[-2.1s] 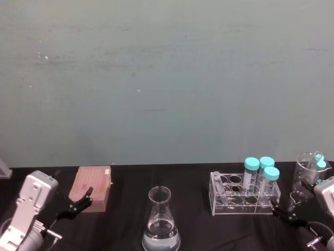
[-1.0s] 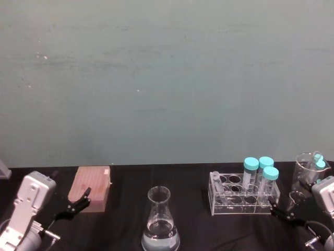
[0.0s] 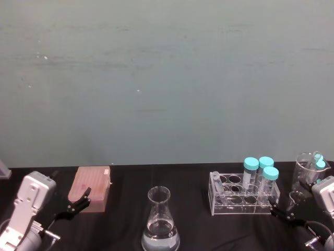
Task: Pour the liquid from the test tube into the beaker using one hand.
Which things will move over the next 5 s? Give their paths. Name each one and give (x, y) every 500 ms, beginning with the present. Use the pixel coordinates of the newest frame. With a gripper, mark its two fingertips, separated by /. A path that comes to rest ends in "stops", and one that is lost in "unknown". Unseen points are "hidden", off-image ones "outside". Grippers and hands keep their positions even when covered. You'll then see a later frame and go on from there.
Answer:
right gripper: (269, 198)/(300, 179) (269, 198)/(300, 179) (269, 198)/(300, 179) (270, 199)/(300, 180) (272, 199)/(302, 180) (272, 199)/(302, 180) (272, 201)/(303, 182) (254, 195)/(284, 172) (219, 181)/(250, 158) (204, 184)/(230, 160) (202, 191)/(226, 168)

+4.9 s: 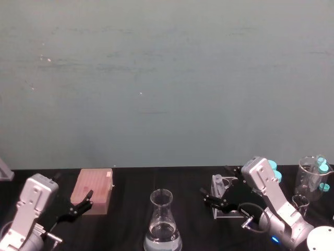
uncapped clear test tube: (220, 189) (220, 189) (220, 189) (220, 189) (220, 189) (220, 189) (218, 188) (218, 188) (221, 188) (221, 180) (221, 163)
right gripper: (202, 190)/(226, 168) (201, 194)/(225, 171) (202, 192)/(228, 171) (202, 191)/(228, 169) (202, 188)/(225, 168) (206, 185)/(220, 172) (210, 181)/(217, 176) (210, 181)/(217, 176) (213, 180)/(221, 174) (213, 173)/(221, 167) (211, 155)/(220, 149)

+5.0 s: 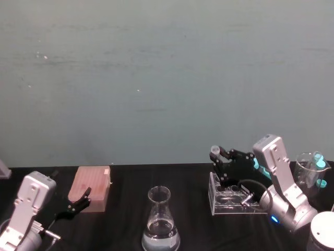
uncapped clear test tube: (221, 163) (210, 166) (199, 170) (196, 169) (193, 168) (189, 167) (185, 167) (181, 167) (178, 169) stops
right gripper: (211, 155)/(220, 149) (197, 161)/(205, 153) (183, 167)/(190, 158) (182, 170)/(187, 160) (181, 173)/(183, 163) (178, 174)/(179, 164) (174, 174)/(175, 165) (173, 176)/(173, 167) (173, 179)/(170, 170) stops

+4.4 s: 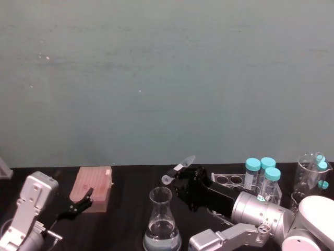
uncapped clear test tube: (178, 169) (178, 169) (177, 169) (176, 169) (175, 169) (176, 168) (177, 167) (178, 166) (179, 164) (201, 155) (221, 152)
right gripper: (173, 179)/(170, 171) (173, 180)/(169, 172) (172, 181)/(168, 173) (172, 181)/(167, 174) (171, 181)/(166, 175) (172, 181)/(166, 175) (173, 179)/(168, 172) (173, 177)/(169, 170) (174, 175)/(171, 167) (188, 152)/(193, 141) (212, 144)/(220, 137)

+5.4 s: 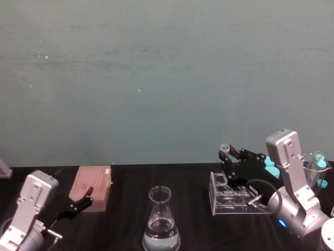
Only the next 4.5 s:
uncapped clear test tube: (226, 162) (230, 166) (228, 166) (224, 171) (225, 175) (226, 185) (226, 187) (225, 187) (222, 187) (222, 187)
right gripper: (221, 154)/(230, 148) (225, 157)/(235, 152) (223, 157)/(233, 152) (221, 161)/(231, 156) (222, 165)/(231, 160) (218, 168)/(233, 159) (213, 170)/(238, 157) (212, 170)/(239, 156) stops

